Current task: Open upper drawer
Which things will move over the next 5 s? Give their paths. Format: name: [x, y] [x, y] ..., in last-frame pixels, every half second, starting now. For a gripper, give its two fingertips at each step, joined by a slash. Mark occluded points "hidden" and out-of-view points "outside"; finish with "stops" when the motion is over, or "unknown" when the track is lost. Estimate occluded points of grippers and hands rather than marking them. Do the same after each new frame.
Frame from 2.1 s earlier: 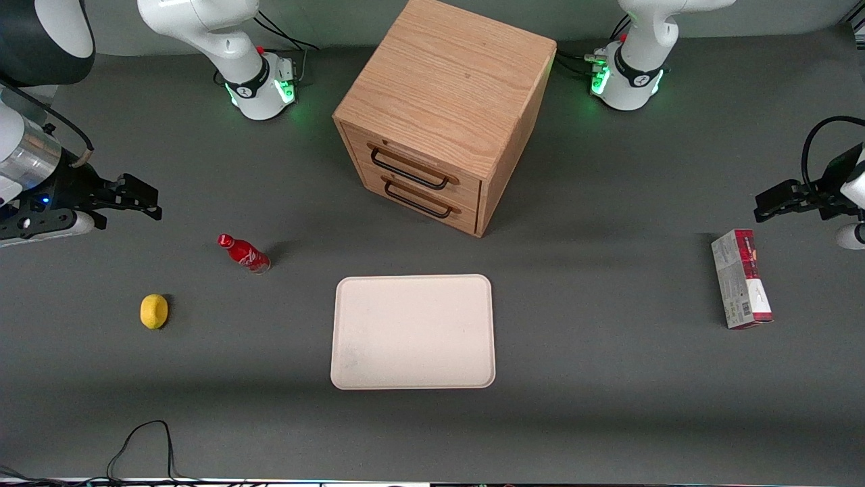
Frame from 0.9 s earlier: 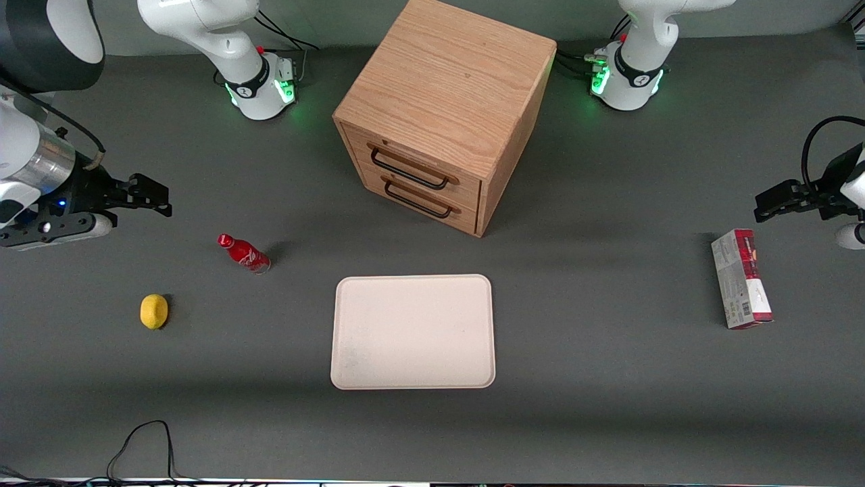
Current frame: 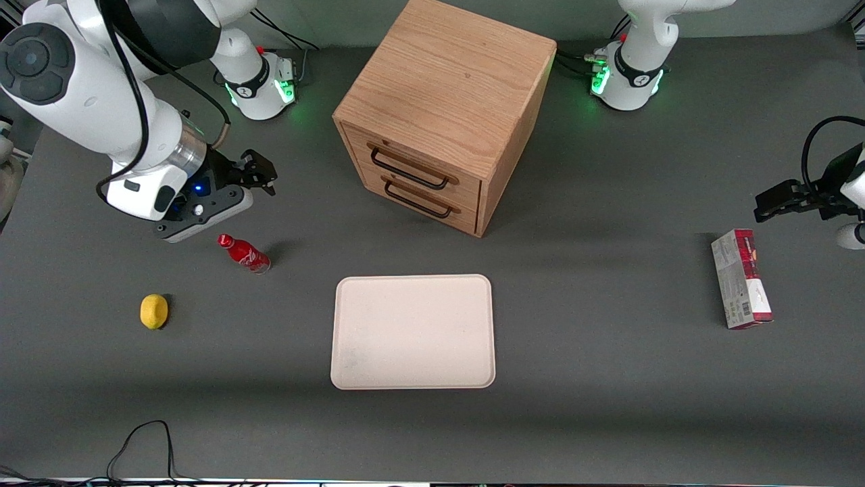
gripper: [222, 215]/[269, 192] [254, 214]/[299, 188] [316, 209]/[356, 180] [353, 213]/[386, 179] [370, 214]/[396, 178] [374, 203]/[398, 167] [377, 202]/[401, 166] [380, 203]/[403, 168] [385, 207]/[408, 171] [389, 210]/[413, 176] [388, 215]/[410, 179]

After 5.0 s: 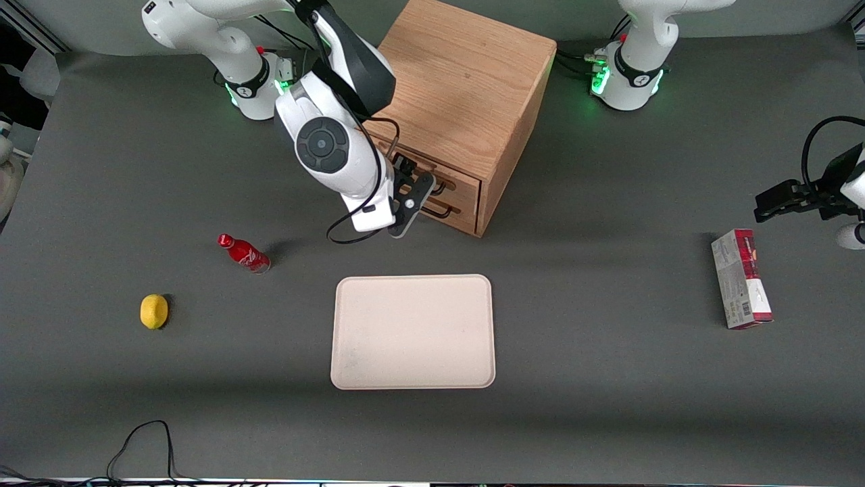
wooden upper drawer with black handle: [434, 123] [429, 133] [425, 142] [419, 152] [414, 162] [409, 172] [404, 182] [400, 187] [399, 191] [399, 191] [394, 199]
gripper: [387, 216]/[409, 180] [377, 226]/[399, 190] [370, 234]/[393, 198] [369, 245]/[391, 208] [357, 260]/[379, 223] [349, 270]/[371, 232] [337, 279]/[360, 241] [331, 288]/[353, 250] [335, 293]/[357, 254] [337, 295]/[359, 256] [329, 301]/[352, 263]

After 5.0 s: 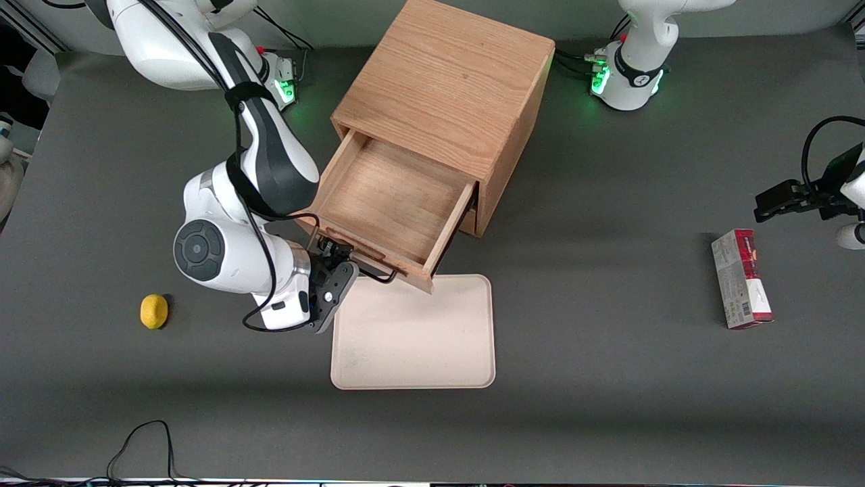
wooden upper drawer with black handle: [393, 200] [391, 206] [389, 208] [387, 212] [383, 220] stops
gripper: [328, 302]/[351, 263] [319, 307]/[342, 270] [320, 311]/[344, 273] [317, 315]/[341, 277] [303, 322]/[328, 285] [304, 322]/[329, 285] [296, 326]/[321, 289] [286, 324]/[312, 284] [261, 312]/[288, 272] [227, 269]/[258, 231] [192, 233]/[230, 203]

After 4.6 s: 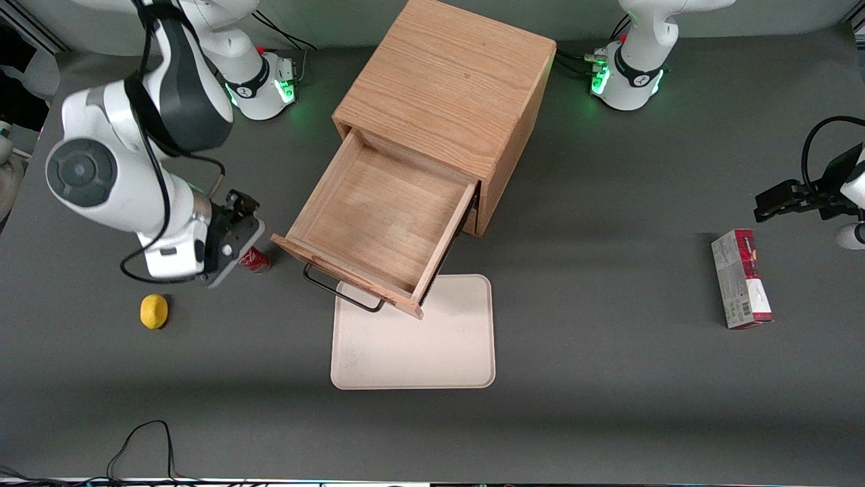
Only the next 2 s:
gripper: [222, 260]/[254, 223] [186, 231]/[225, 204] [142, 215]/[190, 202] [141, 211]/[189, 201] [134, 199]/[183, 191]

